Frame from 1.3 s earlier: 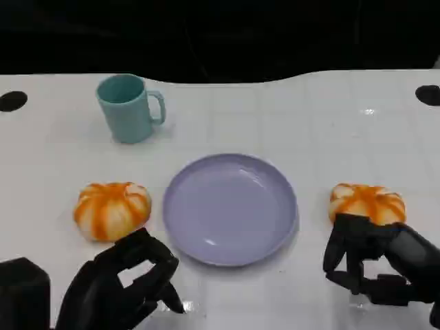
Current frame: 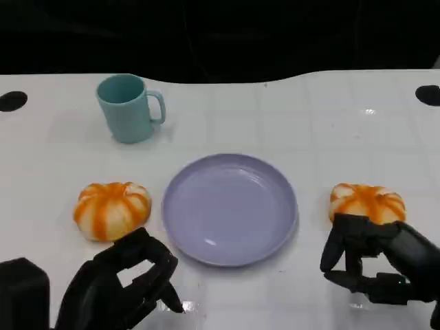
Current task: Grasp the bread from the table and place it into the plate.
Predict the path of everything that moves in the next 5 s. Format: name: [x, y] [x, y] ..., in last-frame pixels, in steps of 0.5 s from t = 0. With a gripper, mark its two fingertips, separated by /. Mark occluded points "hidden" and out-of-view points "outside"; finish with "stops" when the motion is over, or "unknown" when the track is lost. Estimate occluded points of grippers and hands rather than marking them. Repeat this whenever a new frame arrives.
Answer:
orange striped bread: [367, 213] [367, 213] [367, 213] [367, 213] [367, 213] [367, 213] [366, 211] [365, 206] [368, 197] [350, 174] [315, 160]
right gripper: [324, 274]/[324, 270] [331, 266]/[309, 232] [346, 260]/[314, 202] [361, 263]/[322, 188] [365, 259]/[323, 188] [366, 251]/[323, 189] [360, 246]/[320, 194] [351, 237]/[319, 200] [340, 212]/[331, 199] [325, 195]/[323, 191] [297, 185]/[298, 184]

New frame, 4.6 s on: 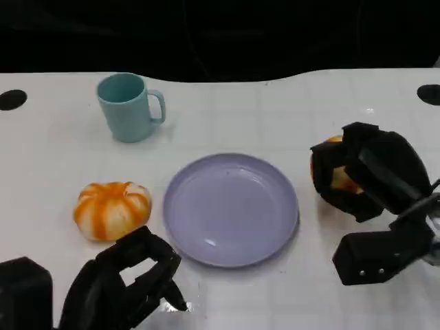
orange striped bread: [346, 169] [307, 158] [263, 162] [240, 181] [206, 193] [188, 200] stops
left gripper: [176, 258]/[173, 264] [174, 261]/[170, 267] [175, 261]/[171, 267] [181, 268]/[177, 274] [183, 269]/[178, 274] [184, 269]/[179, 274] [184, 268]/[179, 274] [183, 268]/[179, 274] [182, 268]/[178, 273] [180, 267]/[176, 273] [175, 266]/[171, 272]
right gripper: [321, 192]/[320, 189] [291, 183]/[292, 183] [255, 189]/[255, 188] [234, 208]/[232, 206] [230, 221]/[206, 188] [233, 227]/[195, 172] [252, 231]/[215, 173] [288, 245]/[259, 202] [313, 271]/[302, 253] [325, 284]/[326, 281] [321, 276]/[321, 274]

